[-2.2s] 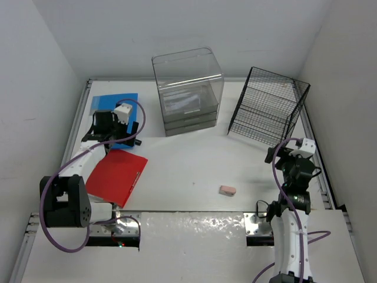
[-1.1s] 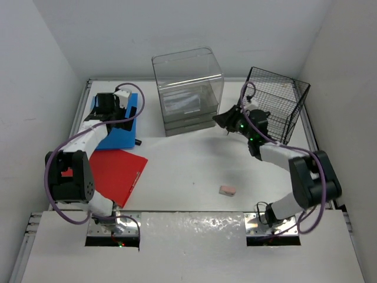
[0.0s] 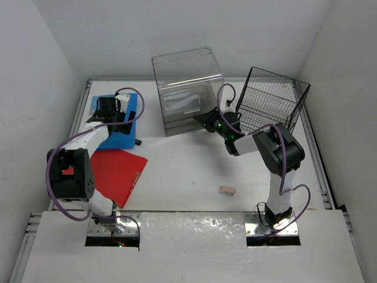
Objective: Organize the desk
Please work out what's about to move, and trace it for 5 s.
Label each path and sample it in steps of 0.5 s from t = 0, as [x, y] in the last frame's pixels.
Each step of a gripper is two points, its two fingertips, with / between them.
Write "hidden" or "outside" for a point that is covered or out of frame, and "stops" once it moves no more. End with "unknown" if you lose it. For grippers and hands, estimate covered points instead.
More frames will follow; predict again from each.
clear plastic drawer: [188, 116] [188, 115] [188, 115] [188, 115] [188, 115] [188, 115] [188, 115] [188, 115] [189, 116] [191, 122] [192, 126]
robot's right gripper: [195, 117]/[197, 119] [195, 117]/[196, 117] [197, 119]/[197, 119] [191, 126]/[195, 122] [192, 128]/[193, 120] [191, 122]/[191, 117] [190, 119]/[189, 114] [190, 117]/[190, 116] [192, 119]/[192, 119] [194, 133]/[194, 132] [196, 142]/[198, 130]

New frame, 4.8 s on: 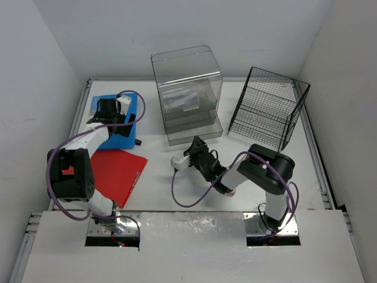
pink eraser: [227, 190] [227, 190] [227, 190] [227, 190] hidden hidden hidden hidden [189, 125] [189, 123] [186, 110]
clear plastic drawer: [192, 126] [192, 126] [192, 126] [192, 126] [192, 126] [192, 126] [192, 126] [192, 126] [192, 126] [192, 125] [188, 116]
robot's right gripper: [195, 138]/[195, 136] [189, 147]/[194, 126] [214, 191]/[219, 171] [224, 195]/[229, 183] [214, 177]/[215, 172] [183, 126]/[184, 121] [186, 121]/[187, 115] [186, 128]/[187, 115] [190, 127]/[190, 127] [194, 144]/[194, 144] [190, 126]/[191, 125]

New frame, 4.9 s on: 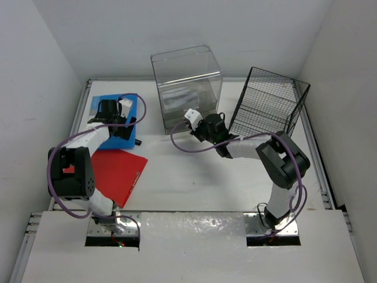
blue folder: [112, 121] [112, 121] [112, 121] [112, 121] [110, 121] [109, 121] [110, 127] [111, 134] [112, 141] [112, 143] [110, 145]
robot's left gripper: [106, 127]/[125, 134] [105, 128]/[124, 136] [103, 137]/[119, 148] [110, 144]/[120, 157] [116, 134]/[126, 149] [122, 145]/[123, 146] [122, 146]/[123, 147] [126, 160]/[127, 160] [128, 166]/[128, 167] [129, 170]/[130, 171] [129, 172]/[130, 173]
robot's right gripper: [192, 128]/[192, 127] [188, 119]/[189, 118] [188, 120]/[188, 120] [187, 128]/[187, 128] [188, 128]/[189, 128] [186, 130]/[186, 130] [175, 131]/[175, 131] [165, 135]/[166, 135] [145, 149]/[151, 149] [132, 153]/[138, 154] [130, 157]/[131, 157]

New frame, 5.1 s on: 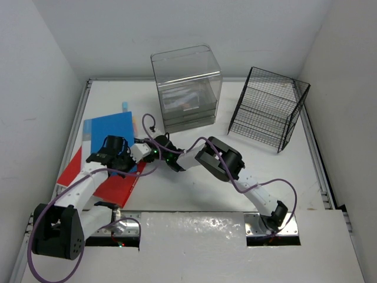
blue folder: [110, 145] [112, 143] [116, 147] [117, 148] [117, 150] [117, 150] [117, 152] [109, 145] [101, 137] [83, 106] [85, 60]
robot's left gripper: [128, 169]/[129, 170] [95, 132]/[113, 137] [77, 136]/[98, 136] [75, 140]/[94, 138] [85, 139]/[101, 138] [83, 139]/[97, 139] [89, 142]/[99, 146] [95, 139]/[96, 140] [85, 130]/[87, 131] [62, 98]/[66, 100] [47, 53]/[53, 56]
robot's right gripper: [130, 157]/[131, 157] [135, 155]/[136, 155] [142, 158]/[142, 157] [142, 159]/[142, 159] [142, 161]/[142, 160] [142, 161]/[142, 161] [144, 166]/[144, 165] [144, 168]/[145, 166] [149, 156]/[153, 144] [155, 148]/[160, 133] [171, 112]/[180, 94]

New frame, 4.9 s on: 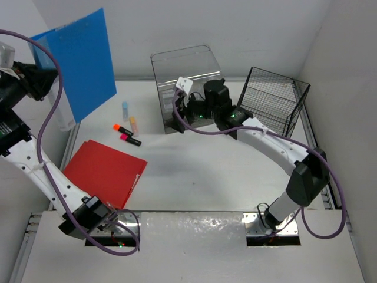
blue folder: [77, 66] [109, 43] [144, 63] [160, 73] [164, 79] [176, 86] [190, 97] [237, 70] [271, 53] [279, 51] [277, 56]
robot's left gripper: [50, 66]/[55, 68] [76, 35]/[81, 40] [125, 49]/[126, 52] [131, 65]/[132, 69] [138, 66]/[138, 71] [139, 65]/[140, 69] [138, 55]/[145, 75] [138, 59]/[147, 77] [137, 64]/[147, 81] [139, 69]/[149, 84] [140, 71]/[149, 84]
robot's right gripper: [165, 122]/[173, 105] [199, 85]/[211, 69] [207, 79]/[219, 54] [201, 65]/[212, 39] [191, 56]/[192, 47] [190, 67]/[190, 66] [194, 78]/[194, 77] [236, 57]/[237, 56] [286, 29]/[287, 28] [293, 29]/[293, 28] [287, 38]/[287, 37]

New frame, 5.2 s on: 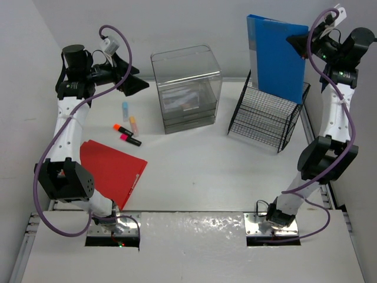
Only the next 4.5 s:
blue folder: [277, 58] [274, 60] [271, 56] [269, 63] [271, 60] [272, 60] [272, 60] [272, 60] [273, 58] [276, 55]
black wire rack: [269, 108] [266, 106] [260, 102] stops
robot's right gripper: [287, 38]/[288, 37] [285, 42]/[286, 41] [282, 40]/[283, 39] [279, 54]/[285, 48] [289, 54]/[290, 53] [288, 56]/[289, 56] [284, 69]/[288, 67] [286, 49]/[293, 44] [286, 47]/[286, 47] [291, 42]/[291, 42]

